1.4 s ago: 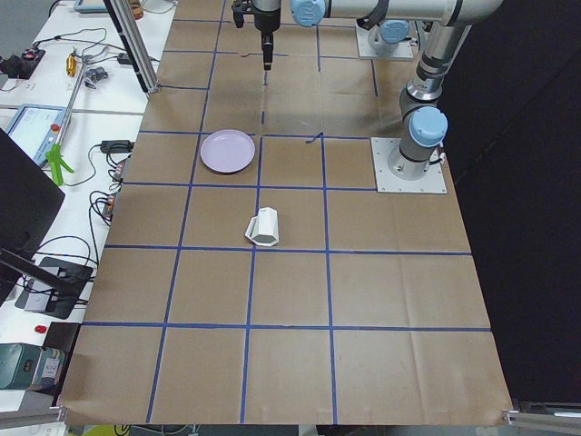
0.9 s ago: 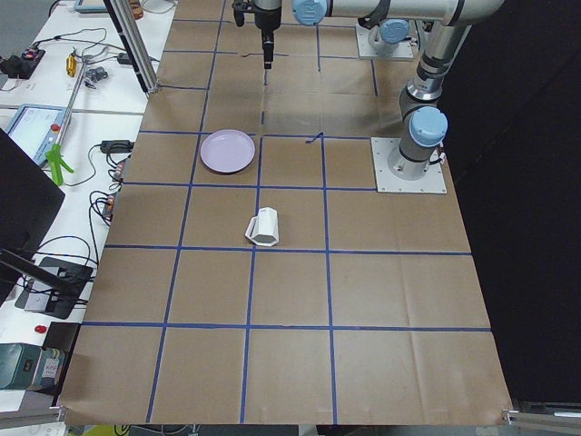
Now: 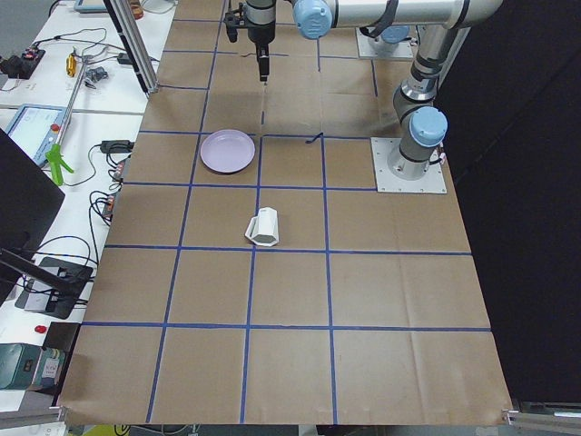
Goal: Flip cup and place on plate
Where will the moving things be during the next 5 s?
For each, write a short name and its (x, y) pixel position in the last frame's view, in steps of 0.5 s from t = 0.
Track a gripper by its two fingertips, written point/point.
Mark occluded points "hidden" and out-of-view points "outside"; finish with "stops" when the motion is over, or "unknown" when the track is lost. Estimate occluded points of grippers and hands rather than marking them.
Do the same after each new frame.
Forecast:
white faceted cup: (263, 227) (263, 227) (263, 227) (263, 227) (263, 227) (263, 227) (263, 227) (262, 224) (259, 217) (256, 209) (246, 185)
black robot gripper: (263, 82)/(264, 75) (258, 150)/(259, 142) (253, 218)/(255, 208) (256, 242)/(258, 237) (266, 229)/(268, 236) (268, 223)/(270, 232) (269, 220)/(270, 227) (268, 215)/(268, 221) (262, 208)/(262, 214) (256, 202)/(257, 206) (245, 178)/(246, 180)

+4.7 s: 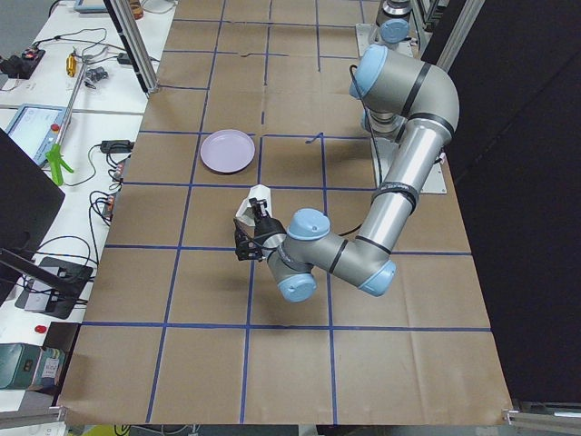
white faceted cup: (254, 205) (239, 167) (225, 129) (220, 118) (224, 131) (227, 142) stops
black robot gripper: (253, 199)/(254, 203) (237, 159)/(238, 160) (222, 119)/(222, 117) (217, 107)/(217, 105) (222, 119)/(222, 117) (226, 130)/(227, 128) (227, 134)/(230, 128) (239, 114)/(241, 108) (252, 96)/(253, 90) (268, 82)/(269, 75) (281, 70)/(281, 64)

